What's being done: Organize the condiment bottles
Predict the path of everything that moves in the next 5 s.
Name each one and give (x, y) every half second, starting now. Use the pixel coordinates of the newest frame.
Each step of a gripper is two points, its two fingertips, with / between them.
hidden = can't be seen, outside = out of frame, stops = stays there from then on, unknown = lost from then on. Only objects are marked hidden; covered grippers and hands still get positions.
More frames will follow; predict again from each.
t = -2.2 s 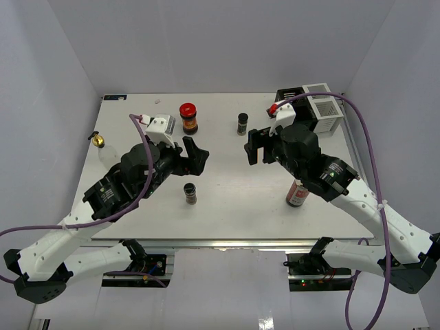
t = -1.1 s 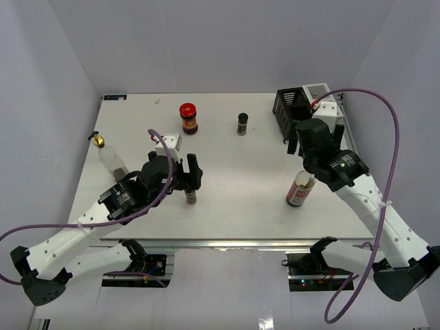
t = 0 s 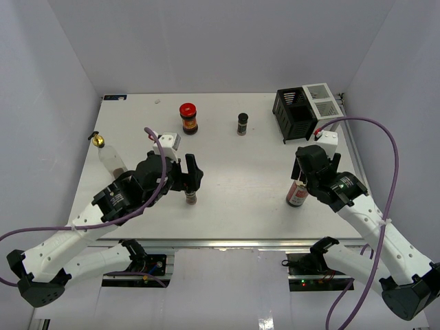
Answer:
red-labeled sauce bottle: (301, 188) (301, 188) (299, 177) (298, 166) (307, 113) (319, 87) (323, 80) (326, 77) (327, 76) (321, 82) (320, 86)
robot's left gripper: (178, 169)/(202, 172) (175, 168)/(199, 171) (174, 168)/(198, 171) (180, 172)/(204, 176) (187, 175)/(209, 180) (189, 171)/(211, 177) (189, 165)/(212, 170) (195, 158)/(218, 165) (199, 155)/(222, 162) (200, 154)/(223, 161) (195, 156)/(218, 162)
robot's right gripper: (300, 168)/(321, 172) (302, 165)/(320, 168) (304, 165)/(313, 166) (297, 141)/(306, 141) (314, 82)/(323, 84) (330, 60)/(339, 62) (336, 39)/(345, 41) (340, 42)/(349, 44) (343, 34)/(352, 36) (329, 54)/(337, 56) (325, 63)/(333, 64)

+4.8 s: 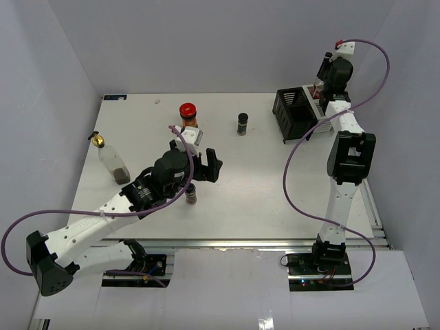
small dark pepper shaker: (242, 124) (242, 124) (242, 124) (242, 124) hidden (242, 124) (242, 124) (242, 124) (243, 124) (250, 109) (298, 96)
robot's left gripper: (198, 155)/(221, 161) (192, 157)/(216, 162) (167, 154)/(192, 153) (138, 165)/(163, 157) (166, 188)/(187, 186) (172, 188)/(192, 188) stops
robot's right gripper: (325, 64)/(333, 65) (320, 61)/(342, 64) (332, 41)/(355, 48) (244, 139)/(262, 135) (226, 140)/(245, 131) (234, 115)/(252, 108) (235, 118)/(253, 112) (236, 120)/(250, 115) (239, 118)/(248, 115) (246, 104)/(255, 101) (295, 86)/(307, 85)

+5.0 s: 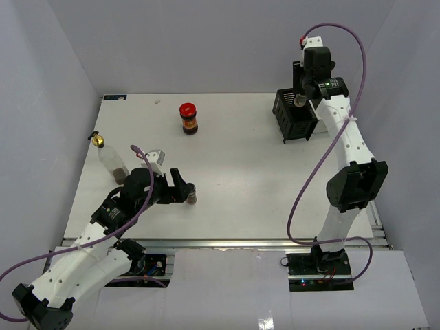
small dark pepper shaker: (302, 96) (304, 104) (301, 105) hidden hidden (298, 124) hidden hidden hidden (301, 124) (301, 124)
robot's left gripper: (170, 187)/(191, 187) (170, 187)/(191, 187) (170, 188)/(191, 188) (171, 188)/(192, 188) (171, 188)/(192, 188) (171, 188)/(191, 188) (170, 187)/(191, 187) (170, 187)/(190, 187) (166, 183)/(188, 183) (135, 171)/(157, 164) (133, 178)/(155, 171)
robot's right gripper: (298, 86)/(309, 85) (303, 93)/(314, 92) (294, 111)/(304, 110) (294, 117)/(303, 116) (293, 116)/(306, 115) (295, 95)/(306, 94) (270, 121)/(280, 119) (277, 125)/(287, 123) (248, 130)/(258, 126) (197, 169)/(207, 156) (181, 191)/(192, 175)

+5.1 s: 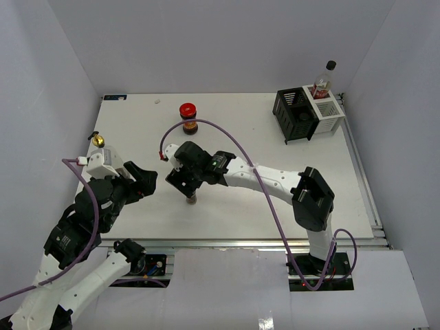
small brown spice shaker: (190, 194) (190, 194) (190, 194) (213, 171) (271, 116) (302, 95) (298, 99) stops
robot's left gripper: (133, 179)/(156, 172) (135, 180)/(157, 173) (135, 182)/(157, 175) (140, 183)/(161, 177) (162, 180)/(183, 177) (165, 177)/(186, 175) stops
robot's right gripper: (182, 191)/(193, 174) (184, 194)/(195, 178) (184, 195)/(194, 180) (193, 188)/(199, 179) (278, 103)/(289, 100) (300, 91)/(312, 91) (296, 96)/(307, 96) stops

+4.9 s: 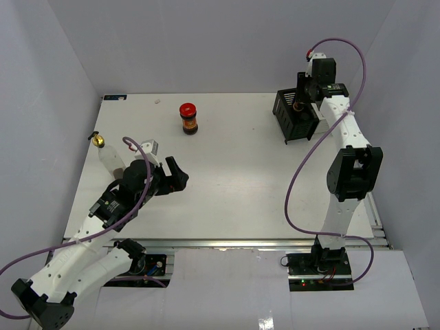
small brown spice shaker: (300, 100) (300, 104) (297, 108) (295, 110) (294, 110) hidden hidden hidden hidden hidden hidden
robot's left gripper: (165, 179)/(187, 176) (165, 178)/(187, 175) (165, 178)/(186, 175) (165, 178)/(187, 175) (141, 148)/(166, 140) (106, 158)/(129, 144) (101, 170)/(121, 154) (103, 165)/(122, 150) (99, 162)/(118, 147) (97, 161)/(117, 147) (101, 156)/(118, 145)
robot's right gripper: (298, 98)/(309, 98) (298, 102)/(308, 101) (293, 113)/(303, 112) (292, 104)/(309, 102) (263, 113)/(278, 109) (256, 115)/(272, 109) (256, 115)/(272, 109) (257, 115)/(274, 109) (261, 115)/(277, 109) (263, 114)/(279, 109) (265, 114)/(281, 109)

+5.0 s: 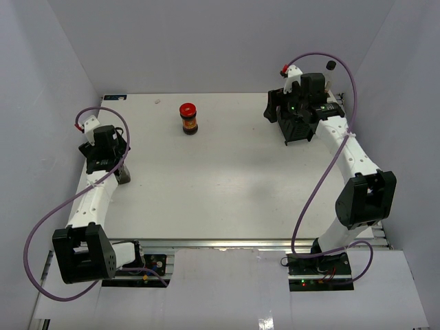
glass bottle with gold spout: (113, 161) (118, 160) (153, 159) (195, 158) (217, 154) (219, 152) stops
robot's left gripper: (99, 157)/(117, 145) (107, 154)/(121, 146) (134, 153)/(148, 147) (188, 147)/(203, 148) (211, 144)/(226, 147) (214, 143)/(229, 146) (210, 144)/(232, 148) (206, 148)/(228, 153) (204, 153)/(227, 158) (183, 163)/(207, 165) (159, 168)/(184, 165)
robot's right gripper: (265, 114)/(281, 109) (264, 115)/(281, 110) (263, 115)/(280, 111) (264, 120)/(281, 115) (268, 121)/(286, 117) (269, 121)/(287, 117) (269, 123)/(286, 119) (267, 123)/(285, 119) (263, 125)/(280, 120) (240, 145)/(251, 130) (230, 148)/(235, 132)

